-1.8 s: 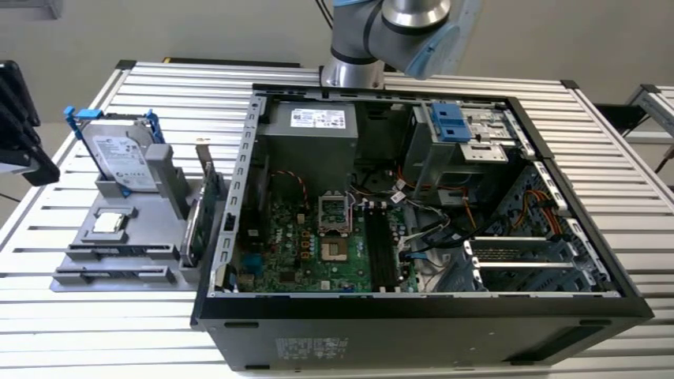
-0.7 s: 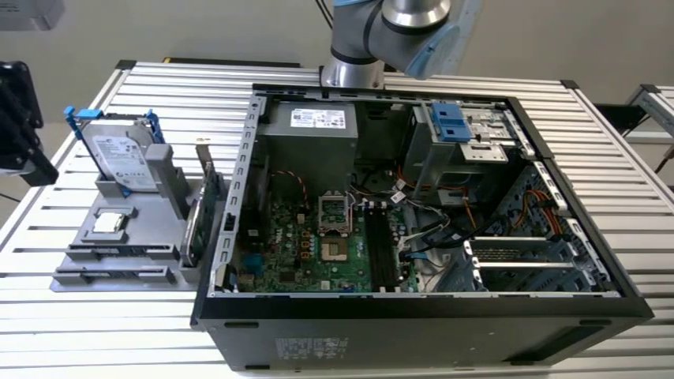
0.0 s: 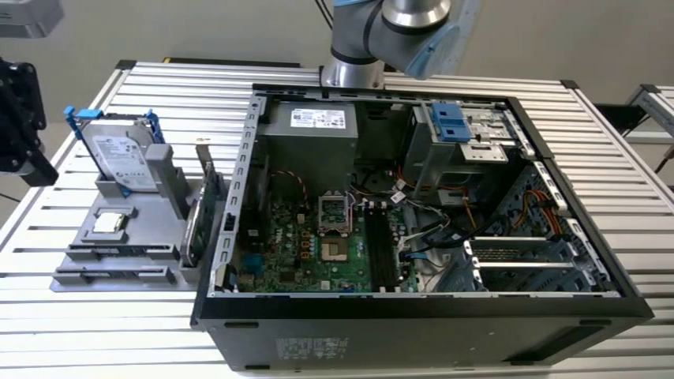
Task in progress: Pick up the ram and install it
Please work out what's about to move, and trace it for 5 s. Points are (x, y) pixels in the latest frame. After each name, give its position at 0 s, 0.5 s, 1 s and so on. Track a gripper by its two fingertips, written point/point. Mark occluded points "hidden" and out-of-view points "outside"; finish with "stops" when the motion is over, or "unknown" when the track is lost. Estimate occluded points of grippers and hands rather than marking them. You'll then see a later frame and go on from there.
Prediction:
gripper: (47, 180)/(47, 180) (47, 181)/(47, 181) (46, 181)/(46, 181) (46, 182)/(46, 182) (46, 182)/(46, 182) (46, 182)/(46, 182) (9, 205)/(65, 147) stops

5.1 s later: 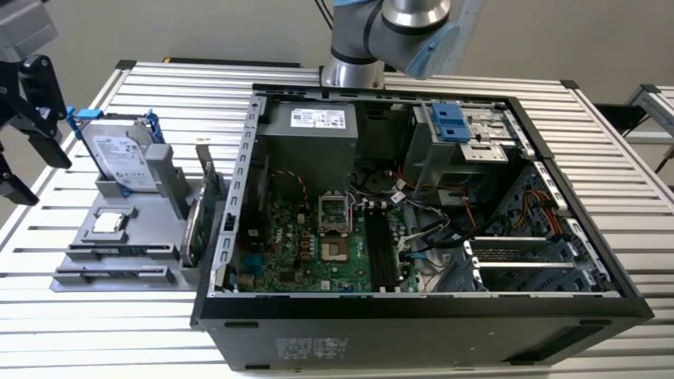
gripper: (7, 209)/(67, 144) (10, 211)/(67, 146) (14, 213)/(67, 148) (17, 216)/(67, 150) (20, 218)/(69, 152) (21, 221)/(68, 155) (22, 223)/(68, 157) (22, 224)/(69, 158) (23, 224)/(69, 158) stops

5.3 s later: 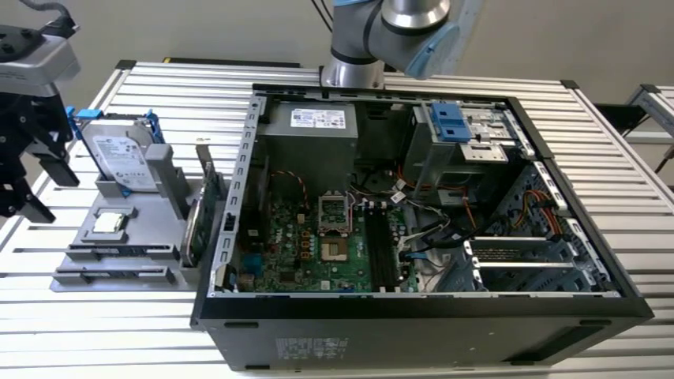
gripper: (28, 229)/(72, 164) (30, 231)/(72, 165) (31, 232)/(73, 166) (31, 232)/(73, 166) (32, 233)/(74, 168) (34, 235)/(75, 170) (36, 236)/(76, 171) (37, 238)/(78, 173) (39, 240)/(79, 175) stops

